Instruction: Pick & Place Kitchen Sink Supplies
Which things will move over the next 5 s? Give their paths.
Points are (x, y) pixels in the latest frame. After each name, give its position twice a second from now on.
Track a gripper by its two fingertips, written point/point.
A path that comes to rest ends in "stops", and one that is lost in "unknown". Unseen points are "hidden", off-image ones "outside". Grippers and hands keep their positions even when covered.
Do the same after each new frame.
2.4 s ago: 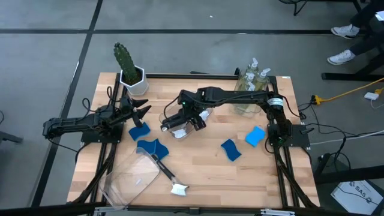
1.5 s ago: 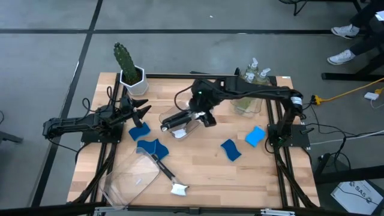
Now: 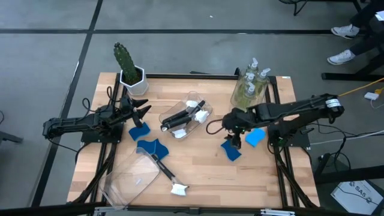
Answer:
blue sponge: (231, 150) (231, 150) (231, 150) (230, 150) (227, 150) (223, 151) (221, 151) (210, 142) (199, 134) (187, 125) (170, 113)
robot's right gripper: (225, 138)/(227, 127) (227, 147)/(228, 137) (232, 148)/(235, 139) (230, 147)/(234, 140) (227, 145)/(227, 144) (223, 145)/(223, 145) (220, 145)/(220, 144) (217, 145)/(217, 145) (204, 137)/(204, 137) (192, 119)/(192, 119) (173, 106)/(173, 105)

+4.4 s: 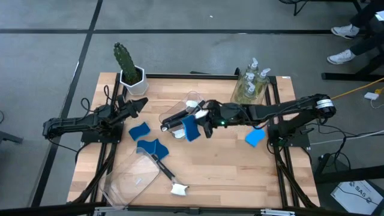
blue sponge: (191, 128) (172, 115) (163, 102) (161, 104) (149, 123) (138, 143) (129, 160) (132, 167) (133, 179) stops
robot's left gripper: (147, 98)/(148, 100) (150, 104)/(149, 108) (158, 105)/(157, 109) (162, 105)/(163, 107) (160, 118)/(160, 118) (133, 137)/(133, 137) (127, 163)/(127, 164) (130, 163)/(130, 167) (136, 156)/(135, 161) (143, 148)/(143, 154) (151, 142)/(150, 148)
robot's right gripper: (195, 122)/(195, 122) (176, 109)/(177, 109) (167, 96)/(167, 96) (165, 98)/(165, 98) (165, 108)/(166, 104) (171, 121)/(173, 114) (174, 122)/(175, 114) (175, 121)/(177, 114) (206, 115)/(211, 107) (231, 126)/(237, 119) (247, 139)/(253, 134)

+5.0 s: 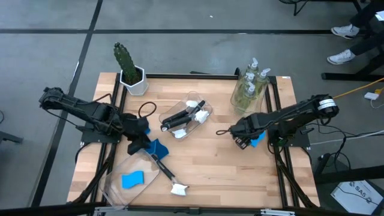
blue sponge: (255, 136) (255, 136) hidden (204, 142) (196, 141) (187, 141) (184, 140) (168, 149) (138, 165) (132, 167) (141, 165)
robot's left gripper: (151, 142)/(150, 148) (154, 137)/(155, 142) (156, 134)/(157, 140) (159, 130)/(159, 137) (173, 128)/(172, 136) (183, 136)/(180, 143) (183, 141)/(182, 143) (168, 146)/(168, 146) (137, 165)/(137, 165) (133, 165)/(133, 167) (129, 161)/(128, 165)
robot's right gripper: (247, 139)/(253, 134) (250, 143)/(256, 138) (248, 141)/(249, 140) (211, 149)/(212, 148) (198, 145)/(198, 145) (189, 147)/(189, 146) (186, 143)/(186, 143) (185, 137)/(184, 134) (185, 133)/(184, 129) (184, 130)/(183, 125) (184, 129)/(184, 124)

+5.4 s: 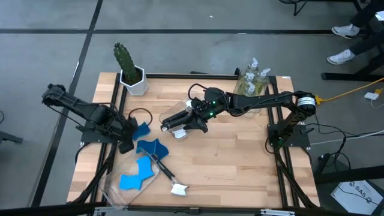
blue sponge: (139, 131) (139, 131) (139, 131) (143, 128) (146, 126) (147, 128) (137, 149) (136, 162) (143, 169) (148, 174) (148, 174)
robot's left gripper: (131, 138)/(133, 142) (137, 126)/(139, 129) (140, 123)/(143, 127) (142, 127)/(144, 130) (146, 125)/(146, 125) (152, 117)/(152, 118) (145, 137)/(145, 137) (137, 161)/(137, 162) (140, 165)/(141, 167) stops
robot's right gripper: (184, 128)/(183, 123) (183, 127)/(183, 123) (183, 127)/(183, 123) (183, 127)/(183, 123) (183, 127)/(183, 123) (183, 127)/(183, 122) (183, 126)/(183, 122) (183, 128)/(183, 123) (183, 128)/(183, 123) (190, 140)/(191, 134) (185, 150)/(188, 142)

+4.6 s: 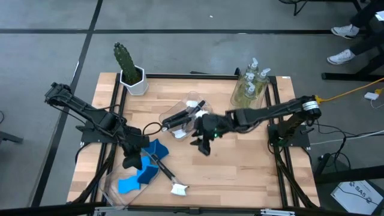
black and white dish brush: (170, 176) (170, 176) (170, 176) (170, 176) (170, 176) (170, 175) (174, 164) (194, 160) (195, 164) (196, 167) (196, 168)
robot's left gripper: (142, 167)/(141, 170) (145, 165)/(142, 169) (170, 168)/(167, 173) (179, 174)/(176, 179) (176, 170)/(170, 179) (174, 174)/(171, 177) (178, 164)/(177, 167) (191, 145)/(191, 145) (195, 143)/(195, 144) (199, 153)/(198, 160) (200, 154)/(198, 164)
robot's right gripper: (191, 142)/(192, 135) (183, 155)/(186, 147) (198, 162)/(200, 153) (221, 129)/(224, 121) (228, 126)/(231, 118) (227, 125)/(231, 117) (228, 125)/(231, 117) (228, 125)/(231, 117) (228, 125)/(231, 117) (228, 127)/(232, 119) (225, 130)/(229, 122)

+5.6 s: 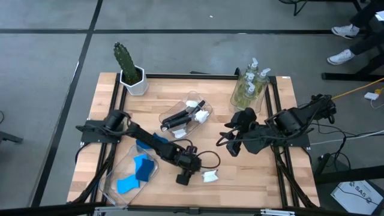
black and white dish brush: (196, 170) (194, 160) (195, 139) (191, 117) (188, 102) (189, 108) (189, 111) (188, 110) (188, 110) (189, 110) (206, 98)
clear plastic brush container: (186, 116) (186, 116) (186, 116) (186, 116) (186, 116) (186, 116) (186, 116) (186, 116) (186, 116) (187, 116) (203, 103)
robot's left gripper: (195, 165)/(192, 174) (195, 160)/(194, 163) (199, 141)/(199, 145) (191, 120)/(192, 123) (188, 98)/(190, 101) (191, 107)/(193, 110) (188, 110)/(191, 115) (184, 100)/(186, 106) (157, 128)/(157, 128) (158, 133)/(158, 133) (185, 119)/(185, 119)
robot's right gripper: (220, 133)/(225, 125) (220, 134)/(224, 126) (220, 132)/(225, 125) (218, 129)/(222, 122) (214, 124)/(219, 117) (213, 119)/(218, 113) stops

